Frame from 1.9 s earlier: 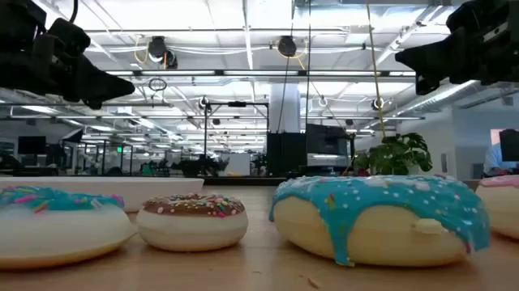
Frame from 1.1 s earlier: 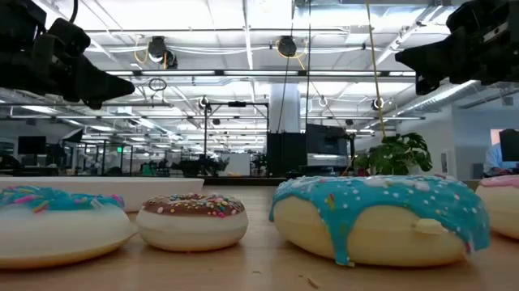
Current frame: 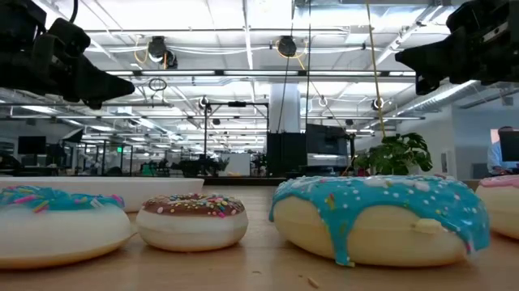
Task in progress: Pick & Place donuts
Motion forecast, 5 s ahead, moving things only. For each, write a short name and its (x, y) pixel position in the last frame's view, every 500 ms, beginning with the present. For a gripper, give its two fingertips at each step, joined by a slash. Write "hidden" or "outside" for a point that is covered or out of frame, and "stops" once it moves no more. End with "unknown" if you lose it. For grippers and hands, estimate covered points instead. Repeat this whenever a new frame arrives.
robot's left gripper: (138, 87)/(135, 85) (138, 87)/(135, 85) (138, 87)/(135, 85) (137, 87)/(135, 85) (138, 87)/(135, 85) (138, 87)/(135, 85) (139, 79)/(137, 78) (136, 57)/(133, 53) (162, 1)/outside outside outside
robot's right gripper: (400, 64)/(400, 64) (400, 64)/(400, 64) (400, 58)/(400, 58) (400, 58)/(400, 58) (400, 58)/(400, 58) (401, 39)/(401, 39) (397, 49)/(397, 49) (393, 67)/(393, 67) (393, 78)/(393, 78) (396, 67)/(396, 67) (396, 59)/(396, 59)

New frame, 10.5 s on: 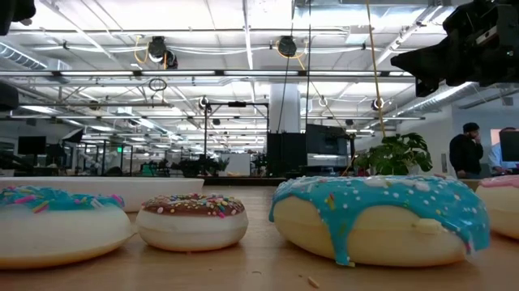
small pale-frosted donut: hidden hidden hidden hidden (161, 95) (151, 158) (144, 185) stops
robot's left gripper: outside outside outside outside (159, 98)/(150, 88) (165, 169)/(153, 169) (159, 197)/(146, 202) (165, 189)/(148, 195) (159, 123)/(145, 109) (97, 37)/(86, 25) (79, 22)/(77, 20)

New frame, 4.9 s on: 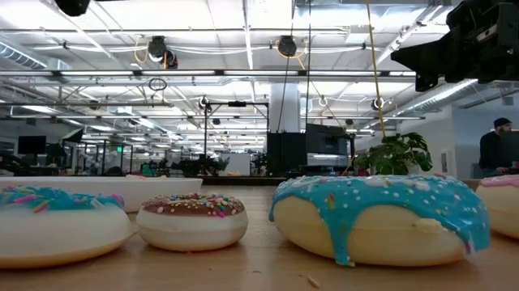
robot's left gripper: (69, 18)/(69, 17) (77, 4)/(76, 3) outside outside outside outside outside outside outside outside outside
robot's right gripper: (395, 56)/(395, 56) (395, 60)/(395, 60) (396, 46)/(396, 46) (397, 41)/(397, 41) stops

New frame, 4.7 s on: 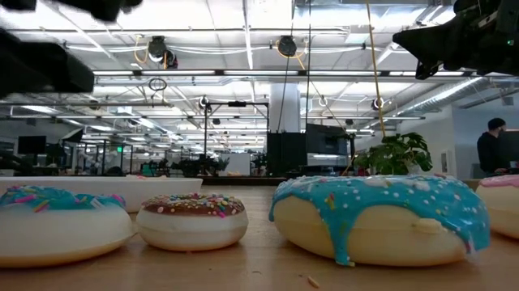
small pink-frosted donut: hidden (58, 0) hidden (102, 67) (93, 158) (89, 169) (86, 177) (87, 181) stops
robot's left gripper: outside (60, 2)/outside outside (107, 88)/(101, 85) (98, 174)/(90, 176) (95, 186)/(82, 190) (98, 185)/(76, 191) (138, 115)/(117, 104) (133, 5)/(131, 3) (139, 28)/(137, 26) (146, 32)/(144, 27)

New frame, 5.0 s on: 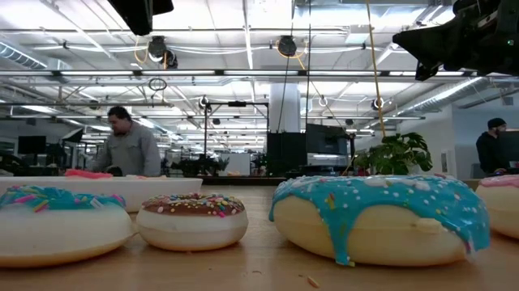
white donut with blue frosting and sprinkles: (53, 227) (53, 227) (53, 227) (53, 227) (53, 227) (53, 227) (54, 227) (62, 224) (88, 159) hidden hidden
chocolate sprinkle donut: (192, 222) (192, 222) (192, 222) (192, 222) (192, 222) (192, 222) (192, 222) (194, 222) (204, 221) stops
robot's left gripper: (146, 32)/(144, 27) (161, 40)/(161, 39) (197, 62)/(197, 61) (128, 51)/(118, 36) (103, 44)/outside (118, 168)/outside (109, 231)/outside (97, 244)/outside (98, 209)/(44, 222) outside outside

